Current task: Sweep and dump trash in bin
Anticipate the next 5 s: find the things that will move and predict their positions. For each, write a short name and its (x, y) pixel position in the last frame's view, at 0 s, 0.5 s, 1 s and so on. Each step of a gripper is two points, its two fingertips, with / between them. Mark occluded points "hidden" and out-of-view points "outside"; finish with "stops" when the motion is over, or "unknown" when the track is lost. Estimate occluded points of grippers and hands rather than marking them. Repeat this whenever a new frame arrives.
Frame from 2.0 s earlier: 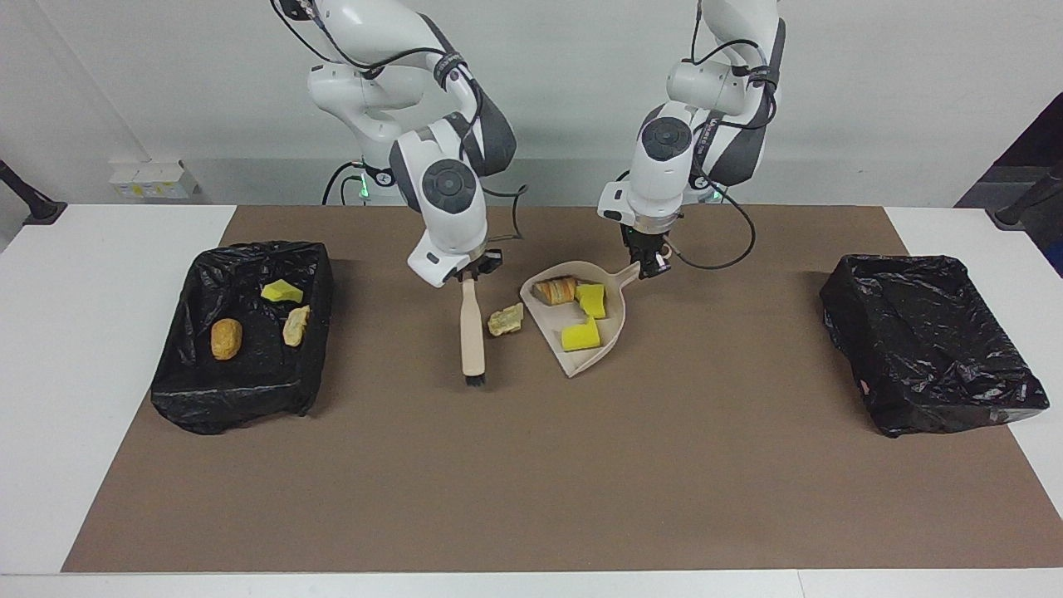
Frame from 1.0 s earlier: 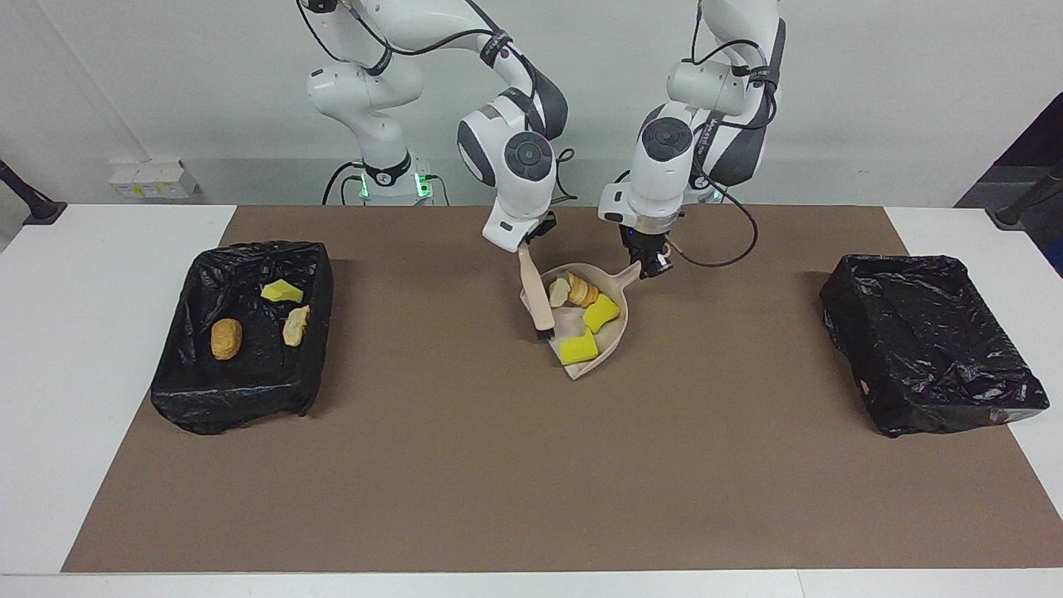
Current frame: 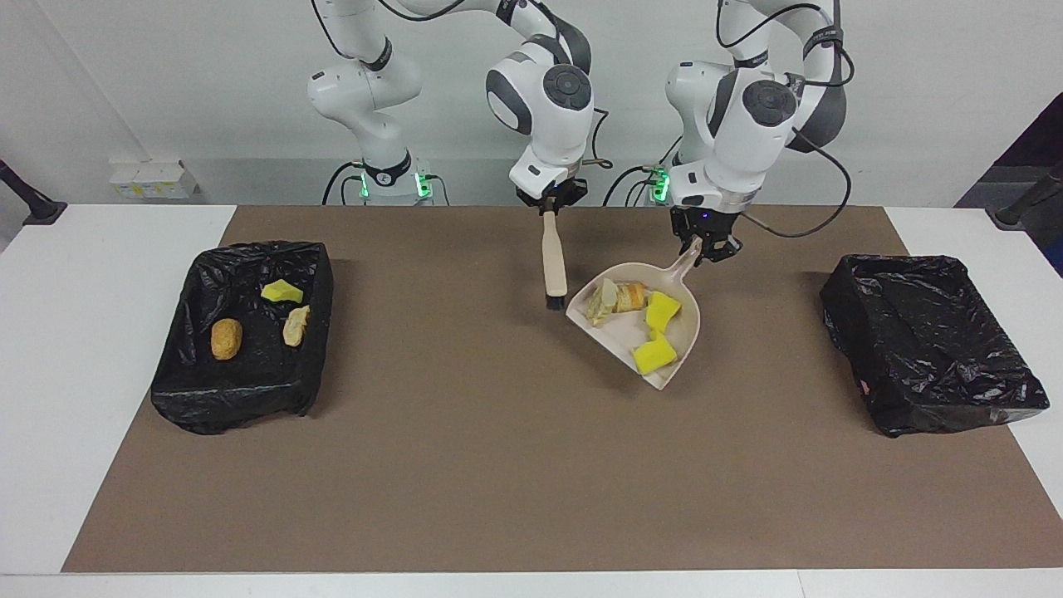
beige hand brush: (553, 256) (560, 249) (577, 252) stops
beige dustpan: (640, 316) (750, 304) (909, 288) (990, 283) (994, 285) (1009, 292) (1023, 305) (1039, 300) (1030, 299) (973, 311) (844, 341)
pale bread piece: (601, 301) (707, 297) (863, 299) (936, 287) (912, 282) (870, 292) (870, 292) (870, 292) (870, 292) (870, 292) hidden
orange striped croissant: (626, 296) (726, 284) (864, 276) (952, 271) (959, 272) (961, 282) (934, 308) (937, 314) (937, 314) hidden (937, 314)
yellow and green sponge piece: (661, 311) (764, 296) (905, 278) (1000, 274) (1008, 278) (1008, 292) (979, 313) (971, 328) (914, 355) (914, 355) hidden
yellow and green sponge piece: (653, 354) (778, 342) (949, 323) (1031, 319) (994, 325) (947, 341) (948, 340) (953, 336) (953, 339) hidden (953, 339)
robot's left gripper: (684, 255)/(697, 264) (772, 228)/(788, 235) (886, 209)/(904, 211) (1000, 208)/(1021, 211) (1047, 202)/outside outside outside outside outside (1016, 216)/(1042, 221) (835, 251)/(856, 254)
robot's right gripper: (541, 213)/(553, 213) (550, 207)/(561, 207) (566, 215)/(577, 215) (569, 220)/(580, 219) (567, 221)/(579, 221) (566, 225)/(592, 225) (527, 231)/(572, 235) (440, 216)/(488, 226) (363, 209)/(417, 217) (331, 218)/(390, 227) (328, 217)/(388, 226)

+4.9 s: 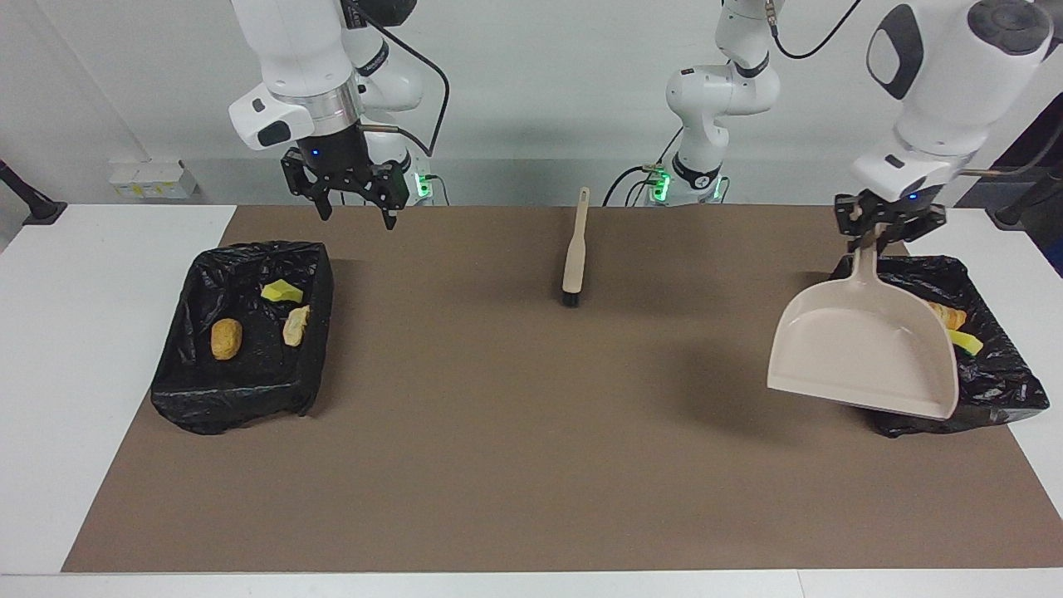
beige dustpan: (864, 337) (684, 371) (586, 398) (574, 397) stops
robot's left gripper: (857, 248)/(879, 251) (670, 289)/(689, 292) (580, 323)/(596, 325) (571, 326)/(586, 329) (559, 328)/(579, 330) (578, 324)/(624, 324) (686, 287)/(735, 289) (773, 257)/(822, 259) (820, 246)/(872, 245) (852, 206)/(911, 204) (842, 203)/(899, 200)
robot's right gripper: (330, 217)/(389, 226) (313, 217)/(372, 228) (297, 214)/(354, 226) (289, 217)/(347, 227) (290, 210)/(347, 220) stops

